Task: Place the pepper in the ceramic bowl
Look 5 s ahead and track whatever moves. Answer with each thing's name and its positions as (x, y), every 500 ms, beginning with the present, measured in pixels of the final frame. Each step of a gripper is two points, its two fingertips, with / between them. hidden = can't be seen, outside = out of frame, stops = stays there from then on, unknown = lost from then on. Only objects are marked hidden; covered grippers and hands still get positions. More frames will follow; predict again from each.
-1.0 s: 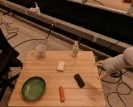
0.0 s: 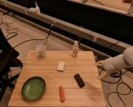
robot's right gripper: (98, 79)/(95, 65) (98, 79)/(95, 65) (98, 79)/(95, 65) (98, 78)/(94, 65) (89, 82)/(82, 69) (78, 91)/(69, 79) (76, 95)/(65, 83) (73, 95)/(62, 85) (67, 93)/(56, 85) (64, 98)/(52, 91) (66, 99)/(54, 93)

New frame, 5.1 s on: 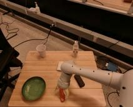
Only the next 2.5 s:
red pepper: (62, 94) (61, 93) (61, 86) (54, 81) (44, 78) (38, 77)
robot's right gripper: (66, 99)/(55, 93) (63, 97)/(58, 93) (61, 90)/(60, 90) (54, 76)/(54, 76) (42, 77)/(41, 73) (40, 85)/(35, 73)

